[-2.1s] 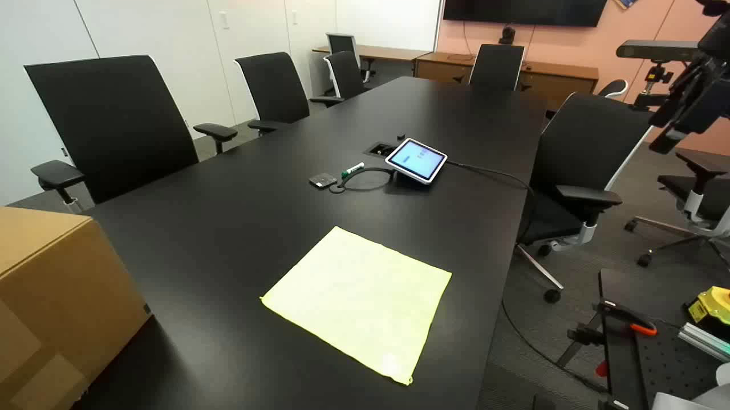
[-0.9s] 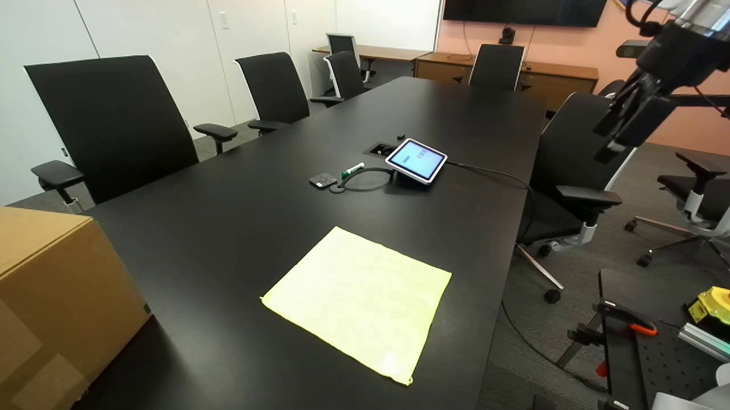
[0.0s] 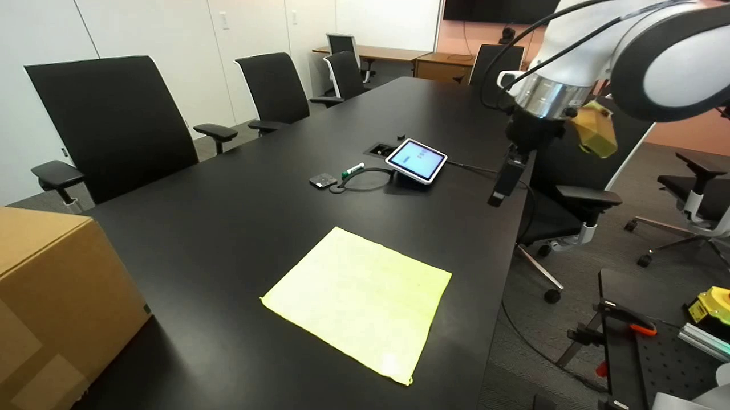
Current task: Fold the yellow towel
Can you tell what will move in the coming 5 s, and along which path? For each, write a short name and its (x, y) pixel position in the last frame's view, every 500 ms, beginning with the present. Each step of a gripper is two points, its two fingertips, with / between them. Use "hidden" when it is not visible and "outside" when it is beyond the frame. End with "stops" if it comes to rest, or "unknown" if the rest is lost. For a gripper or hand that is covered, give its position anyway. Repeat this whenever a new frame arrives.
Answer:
gripper: (501, 180)/(493, 204) (470, 213)/(458, 235) (456, 233)/(443, 252) (451, 250)/(439, 268) (449, 265)/(438, 283) (446, 268)/(436, 287) (445, 268)/(437, 289) (439, 276)/(434, 286) (434, 272)/(434, 274) (432, 254)/(431, 255) (414, 229)/(413, 230)

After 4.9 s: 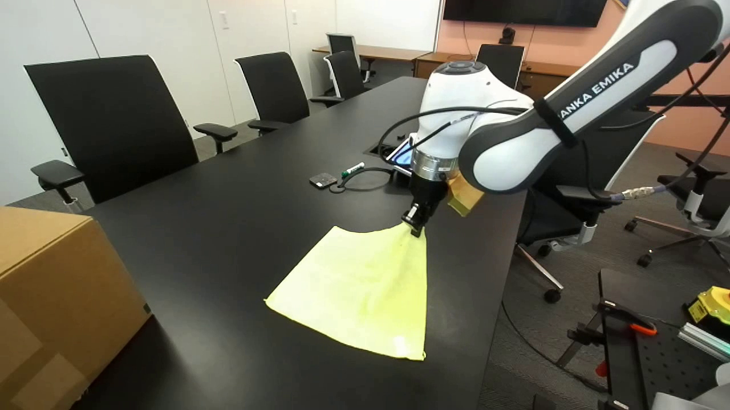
yellow towel: (360, 289) (350, 282) (346, 285) (342, 284) (339, 284) stops
gripper: (417, 233)/(416, 234) (401, 217)/(399, 218) (381, 225)/(380, 226) (361, 216)/(359, 217) (356, 221)/(355, 222) (349, 221)/(348, 222) (353, 220)/(343, 227) (360, 211)/(338, 228) (363, 203)/(340, 223) (374, 202)/(349, 223) (389, 220)/(364, 243)

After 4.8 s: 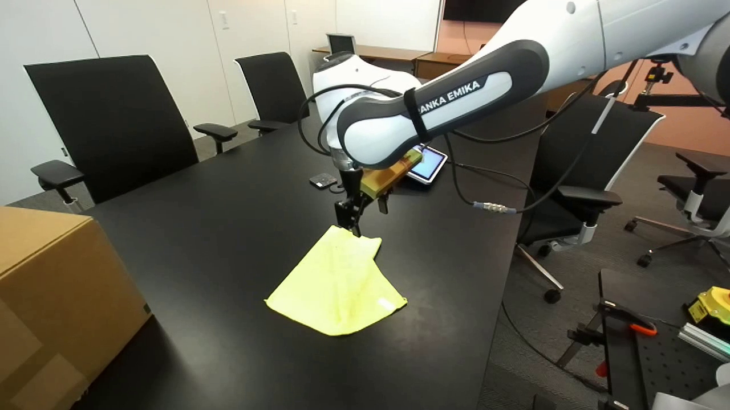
gripper: (384, 212)/(359, 233) (400, 233)/(374, 255) (432, 253)/(409, 277) (447, 275)/(425, 299) (440, 281)/(418, 305) (420, 287)/(398, 311) (404, 288)/(381, 312) (401, 290)/(379, 312) (399, 288)/(376, 310) (395, 290)/(378, 305) (382, 300)/(379, 304)

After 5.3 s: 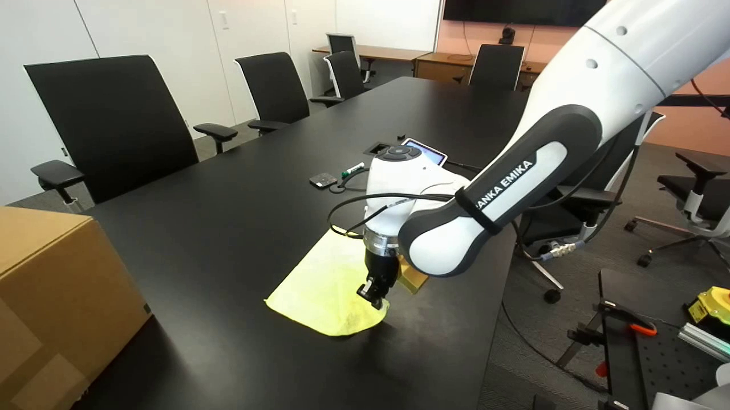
gripper: (378, 303)/(376, 305) (372, 288)/(370, 291) (355, 281)/(353, 284) (337, 276)/(335, 279) (321, 268)/(319, 271) (313, 275)/(311, 278) (299, 272)/(297, 275) (291, 269)/(286, 274) (298, 259)/(278, 279) (309, 247)/(284, 273) (331, 217)/(306, 244)

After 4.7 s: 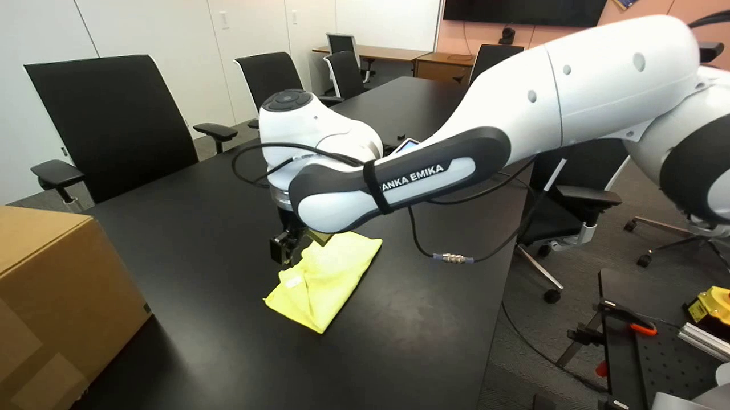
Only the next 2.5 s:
gripper: (317, 235)/(292, 261) (345, 200)/(322, 228) (379, 175)/(357, 205) (428, 167)/(400, 196) (500, 170)/(469, 194) (555, 173)/(527, 194)

